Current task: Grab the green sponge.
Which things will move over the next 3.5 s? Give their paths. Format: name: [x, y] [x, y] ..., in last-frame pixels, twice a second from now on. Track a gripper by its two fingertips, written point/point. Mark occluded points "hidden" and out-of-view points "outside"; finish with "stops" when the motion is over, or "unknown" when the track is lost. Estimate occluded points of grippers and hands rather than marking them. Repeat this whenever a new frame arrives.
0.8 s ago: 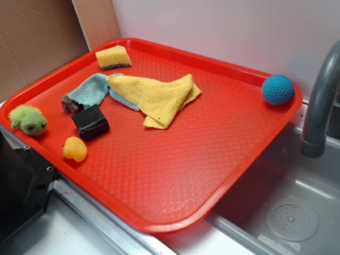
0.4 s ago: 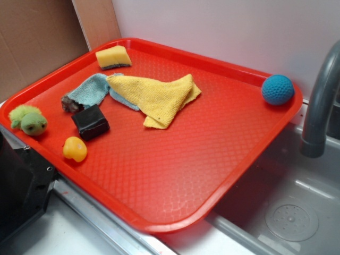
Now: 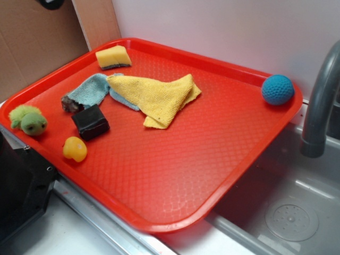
yellow sponge with green scouring pad: [113, 57] [113, 57] [113, 57] [113, 57] [114, 57] [112, 60] [114, 58] [91, 20]
black robot gripper: [53, 8]/[47, 1] [71, 23]/[64, 12] [89, 38]/[81, 23] [115, 53]/[107, 39] [126, 63]/[118, 48] [122, 72]/[115, 55] [125, 70]/[117, 54] [107, 29]/[96, 16]

